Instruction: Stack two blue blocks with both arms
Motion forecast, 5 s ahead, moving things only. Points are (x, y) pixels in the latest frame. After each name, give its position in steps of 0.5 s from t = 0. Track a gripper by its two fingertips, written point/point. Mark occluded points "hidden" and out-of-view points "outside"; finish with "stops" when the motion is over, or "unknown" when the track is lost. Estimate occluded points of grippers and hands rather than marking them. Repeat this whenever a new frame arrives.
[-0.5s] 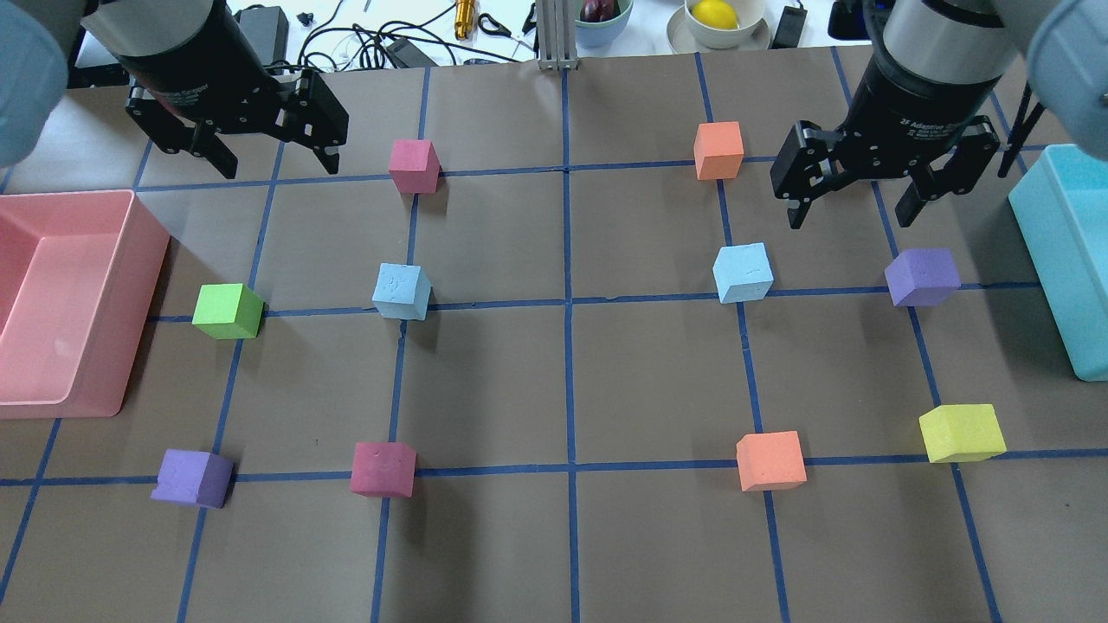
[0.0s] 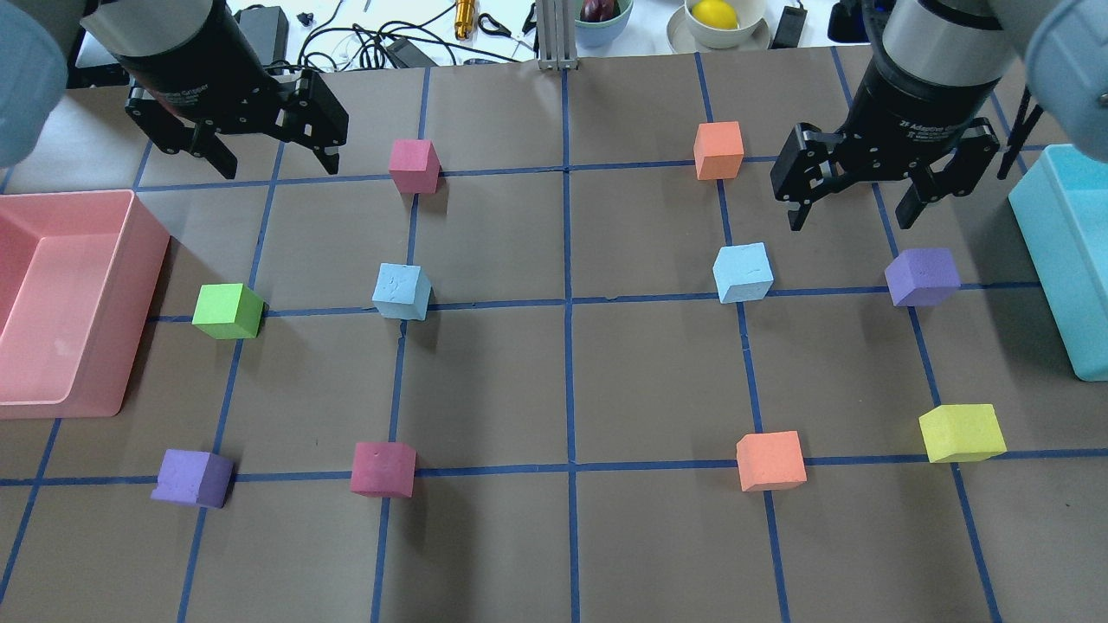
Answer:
light blue block: (743, 272) (743, 272) (743, 272) (743, 272) (743, 272) (721, 249) (698, 224) (665, 216) (620, 230) (575, 245) (567, 250)
robot's left gripper: (240, 173)/(333, 168) (240, 172)/(333, 167) (240, 172)/(333, 167) (240, 175)/(333, 170) (279, 207)/(362, 203) (334, 237)/(401, 236) (356, 272)/(418, 271) (365, 288)/(424, 288) (369, 298)/(427, 298) (383, 299)/(417, 299) (382, 291)/(413, 291)
robot's right gripper: (797, 222)/(896, 221) (784, 227)/(877, 224) (750, 202)/(827, 201) (726, 226)/(793, 224) (715, 276)/(776, 277) (718, 274)/(764, 274) (715, 228)/(754, 231) (620, 205)/(657, 210) (563, 223)/(599, 228) (559, 244)/(594, 248) (553, 253)/(588, 256)

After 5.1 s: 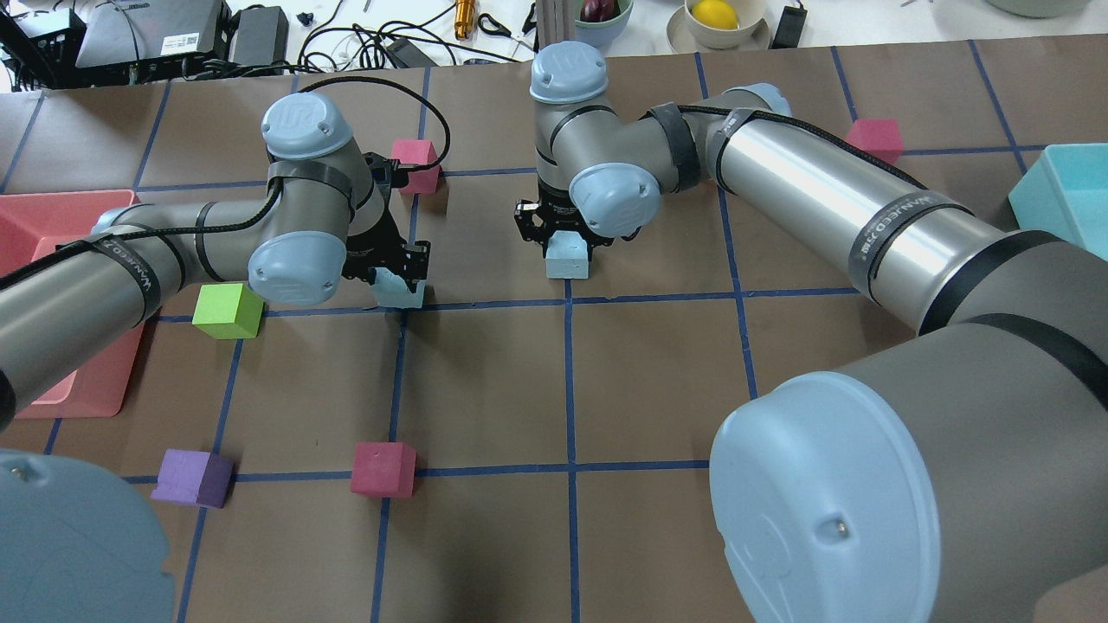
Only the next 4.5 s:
light blue block: (400, 282) (407, 266) (418, 248) (470, 217) (536, 208) (558, 224) stops
robot's left gripper: (382, 289)/(413, 289) (381, 275)/(413, 275) (398, 255)/(430, 255) (451, 222)/(485, 220) (519, 211)/(552, 208) (541, 230)/(574, 228) (546, 236)/(579, 235) (542, 241)/(587, 238) (525, 228)/(589, 224) (429, 182)/(501, 183)
robot's right gripper: (553, 253)/(588, 255) (543, 240)/(601, 244) (590, 196)/(655, 203) (712, 147)/(789, 160) (753, 162)/(843, 174) (762, 196)/(855, 204) (766, 206)/(861, 214) (774, 208)/(869, 215) stops

